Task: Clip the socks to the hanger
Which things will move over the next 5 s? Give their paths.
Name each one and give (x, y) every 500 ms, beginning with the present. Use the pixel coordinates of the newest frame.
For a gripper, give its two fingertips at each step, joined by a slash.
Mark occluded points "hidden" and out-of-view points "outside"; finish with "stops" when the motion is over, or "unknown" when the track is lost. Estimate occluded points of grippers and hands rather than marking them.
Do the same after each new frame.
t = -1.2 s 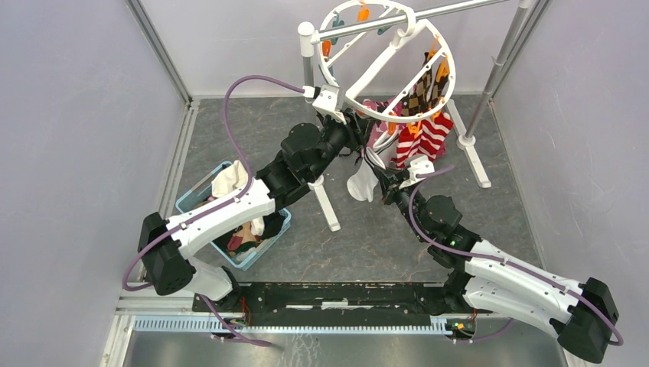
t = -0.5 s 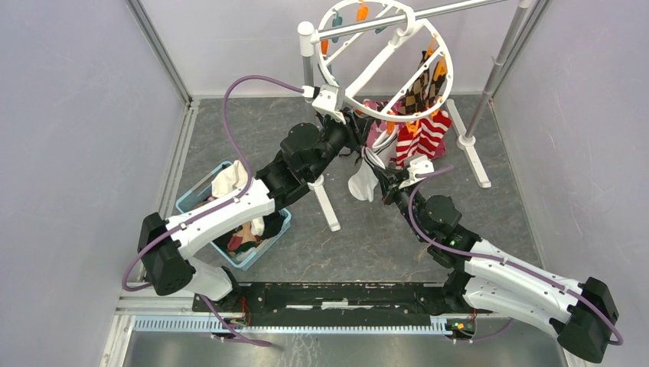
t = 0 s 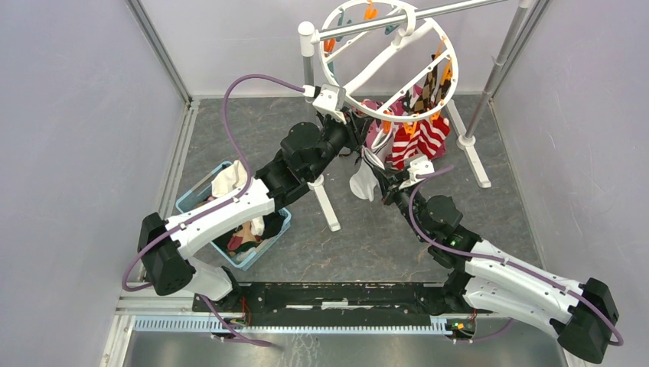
white sock with black stripes: (368, 172) (359, 171) (355, 167) (365, 163) stops
robot's right gripper: (375, 165)/(375, 165) (364, 163)/(364, 163) (359, 154)/(359, 154) (375, 148)/(375, 148) (373, 149)/(373, 149) (369, 149)/(369, 149) (368, 147)/(368, 147) (368, 146)/(368, 146) (366, 143)/(366, 143) stops

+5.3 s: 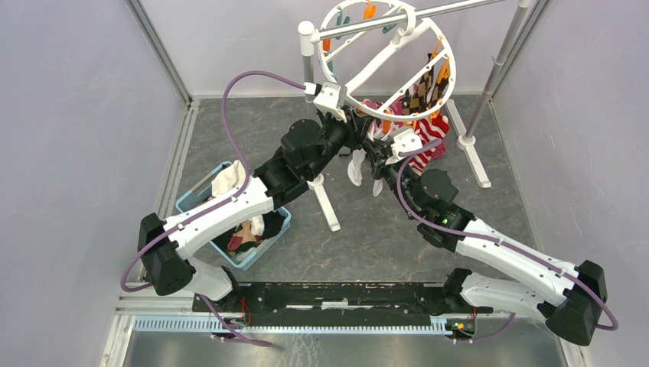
white sock with black stripes: (362, 162) (361, 164) (383, 159) (404, 155) (427, 150) (432, 138) (435, 132) (434, 143) (437, 146) (425, 147) (418, 149)
round white clip hanger: (387, 60) (387, 60) (389, 62) (391, 65) (392, 67) (397, 71) (398, 74) (392, 72) (391, 71) (390, 68) (388, 66)
red and white striped sock: (423, 138) (423, 138) (430, 126) (438, 114) (442, 98) (432, 91) (420, 87) (417, 91) (424, 93) (430, 97) (430, 103)
brown argyle sock: (426, 89) (426, 89) (417, 86) (408, 83) (396, 75) (372, 90) (353, 97) (357, 85) (367, 84) (376, 78) (382, 76)
pink camouflage sock: (385, 122) (385, 122) (384, 126) (382, 131) (383, 135) (389, 134) (389, 134) (382, 136) (384, 137) (382, 136) (378, 135)
robot's left gripper: (367, 113)/(373, 115) (367, 113)/(373, 115) (353, 115)/(378, 124) (337, 162)/(356, 185) (324, 186)/(341, 211) (321, 188)/(338, 214) (315, 190)/(332, 216) (316, 190)/(333, 216) (318, 192)/(335, 217) (318, 193)/(335, 217) (307, 182)/(324, 197)
robot's right gripper: (366, 135)/(366, 135) (368, 134)/(368, 134) (373, 137)/(373, 137) (404, 136)/(404, 136) (449, 125)/(449, 125) (478, 94)/(478, 94) (469, 95)/(477, 95) (462, 113)/(475, 113) (450, 132)/(469, 128) (441, 150)/(455, 146) (417, 183)/(446, 172)

